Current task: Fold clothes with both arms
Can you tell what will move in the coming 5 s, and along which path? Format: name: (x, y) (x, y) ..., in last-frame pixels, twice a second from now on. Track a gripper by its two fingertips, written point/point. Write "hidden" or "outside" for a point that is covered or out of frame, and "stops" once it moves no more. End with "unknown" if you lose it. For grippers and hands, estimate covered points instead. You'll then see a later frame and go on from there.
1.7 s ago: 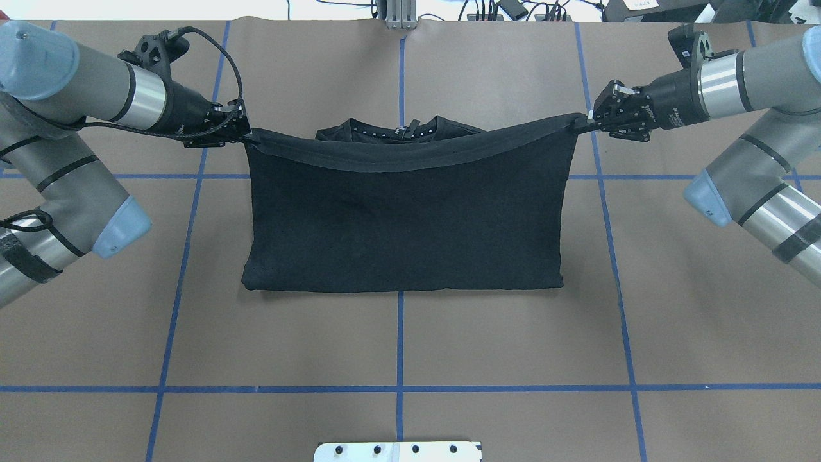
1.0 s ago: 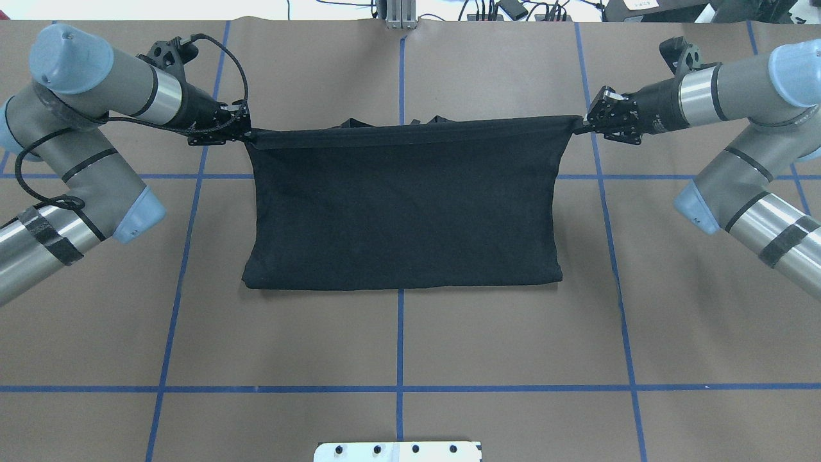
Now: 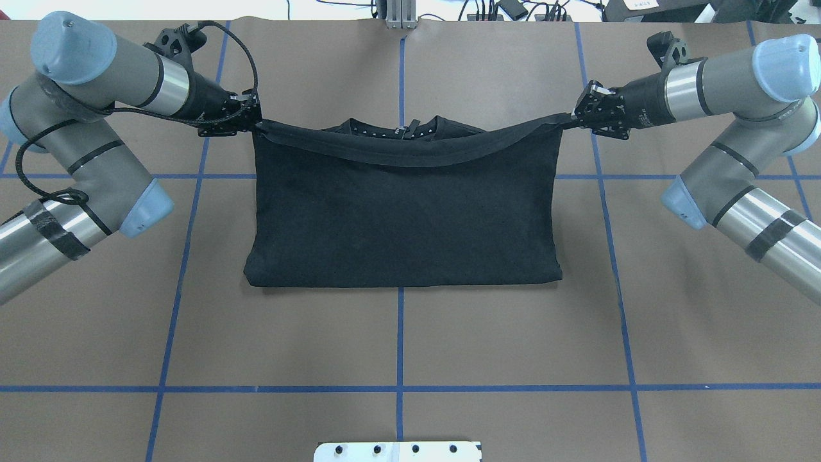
black t-shirt: (404, 205) (404, 208) (404, 209) (404, 209) (404, 209) (404, 209) (404, 209) (403, 210) (401, 223) (396, 257) (395, 284)
robot's left gripper: (265, 130)/(267, 129) (261, 131)/(272, 126) (237, 127)/(275, 108) (234, 118)/(272, 98) stops
robot's right gripper: (561, 122)/(562, 123) (550, 119)/(565, 134) (540, 120)/(568, 149) (519, 164)/(555, 195) (510, 220)/(549, 246) (520, 237)/(559, 261) (524, 245)/(562, 269) (526, 258)/(551, 273) (530, 274)/(532, 275) (498, 357)/(500, 358) (451, 436)/(455, 437)

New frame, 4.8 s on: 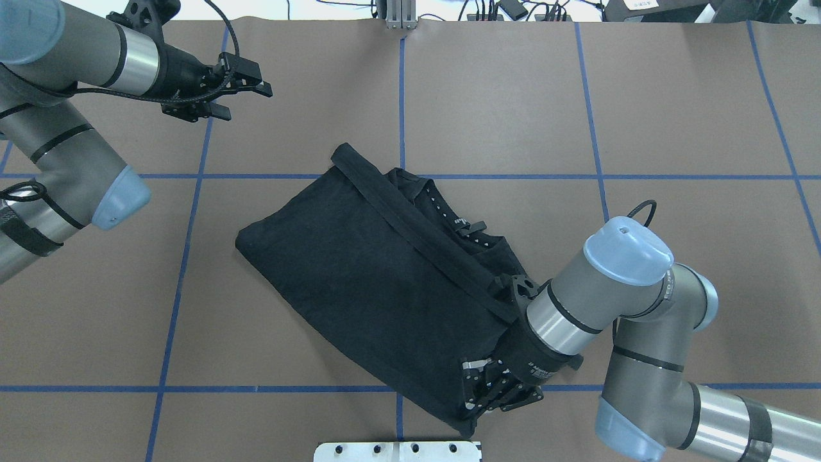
black t-shirt: (393, 278) (398, 292) (404, 305) (405, 308) (405, 308) (405, 308) (405, 308) (406, 308) (407, 302) (408, 285) (409, 269)
robot's left gripper: (232, 113)/(269, 93) (231, 116)/(269, 95) (220, 132)/(258, 113) (222, 183)/(260, 169) (231, 220)/(269, 208) (231, 240)/(270, 229) (236, 243)/(270, 233) (252, 240)/(263, 237) (261, 233)/(262, 233) (275, 182)/(276, 182) (309, 129)/(310, 128)
robot's right gripper: (463, 415)/(467, 416) (441, 429)/(468, 434) (455, 340)/(505, 358) (470, 278)/(517, 301) (477, 258)/(523, 283) (479, 255)/(524, 280) (480, 255)/(526, 280) (482, 252)/(527, 278) (486, 245)/(531, 271) (493, 230)/(538, 258) (497, 222)/(541, 251)

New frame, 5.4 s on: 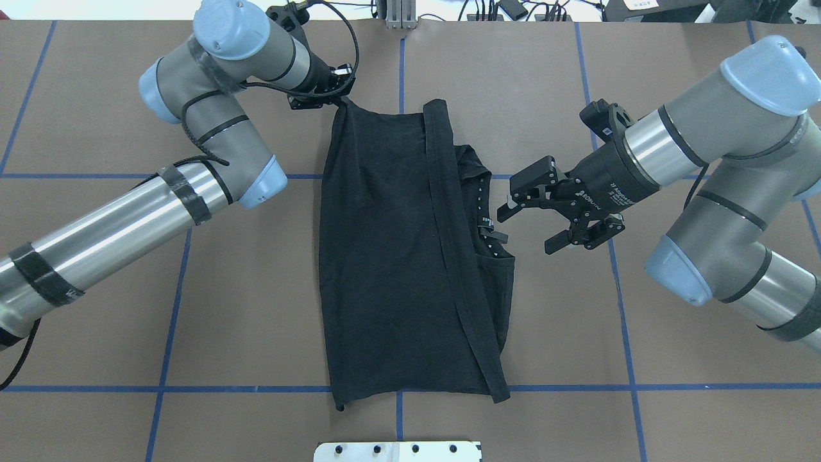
robot's left gripper: (341, 103)/(343, 103) (363, 83)/(365, 82) (354, 68)/(387, 52) (311, 95)/(350, 75) (311, 91)/(351, 72) (314, 105)/(354, 87) (310, 112)/(349, 95) (310, 113)/(349, 96) (301, 128)/(340, 112) (287, 154)/(329, 138) (279, 164)/(321, 149)
robot's right gripper: (499, 219)/(543, 248) (503, 212)/(547, 242) (503, 199)/(546, 230) (472, 176)/(516, 207) (436, 154)/(482, 185) (447, 163)/(490, 191) (467, 182)/(504, 205) (469, 182)/(505, 205) (484, 217)/(521, 238) (459, 266)/(500, 284) (421, 295)/(471, 311)

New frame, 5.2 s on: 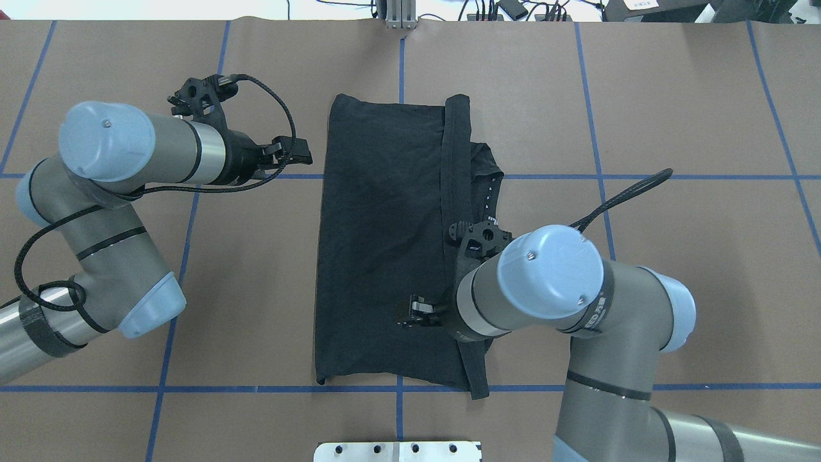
robot's left gripper: (264, 173)/(307, 159) (211, 203)/(255, 198) (191, 215)/(236, 212) (194, 216)/(238, 213) (197, 218)/(242, 215) (198, 219)/(243, 216) (198, 220)/(242, 217) (201, 220)/(245, 217) (206, 218)/(250, 215) stops
robot's right gripper: (408, 322)/(462, 330) (416, 341)/(469, 337) (446, 345)/(496, 336) (456, 368)/(502, 356) (460, 381)/(502, 367) (468, 389)/(500, 377) (469, 392)/(499, 379) (471, 388)/(501, 376) (480, 369)/(509, 357) (502, 357)/(529, 344) (518, 348)/(546, 335)

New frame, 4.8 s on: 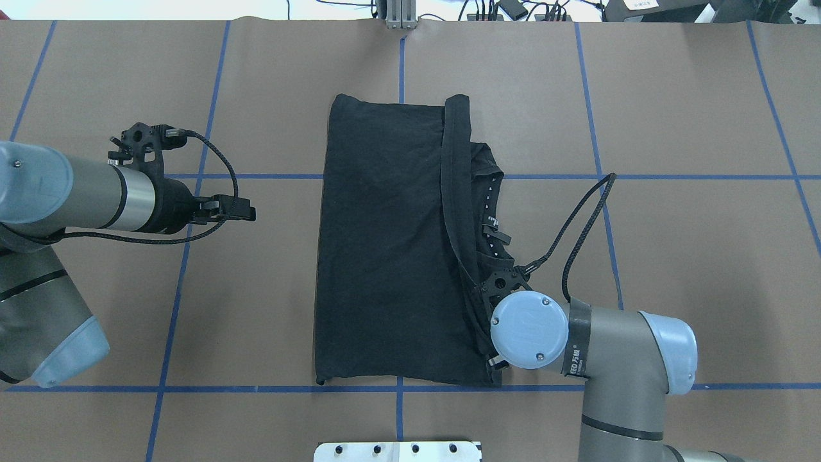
robot's right gripper: (517, 354)/(544, 341) (503, 331)/(532, 317) (467, 312)/(496, 298) (468, 309)/(500, 293) (459, 309)/(493, 293) (460, 306)/(493, 291) (463, 310)/(496, 295) (472, 307)/(504, 292) (504, 290)/(537, 276) (532, 284)/(565, 271) (534, 267)/(570, 253)

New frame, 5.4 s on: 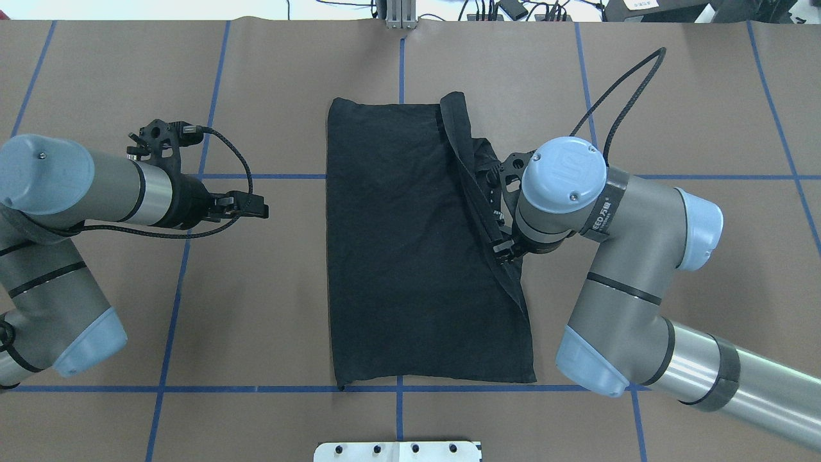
robot's right gripper: (511, 258)/(547, 244) (488, 252)/(522, 235) (476, 237)/(509, 220) (475, 222)/(507, 205) (471, 214)/(503, 198) (475, 209)/(507, 193) (518, 192)/(549, 174) (538, 175)/(571, 158) (501, 178)/(535, 160) (468, 167)/(502, 151) (455, 175)/(489, 160)

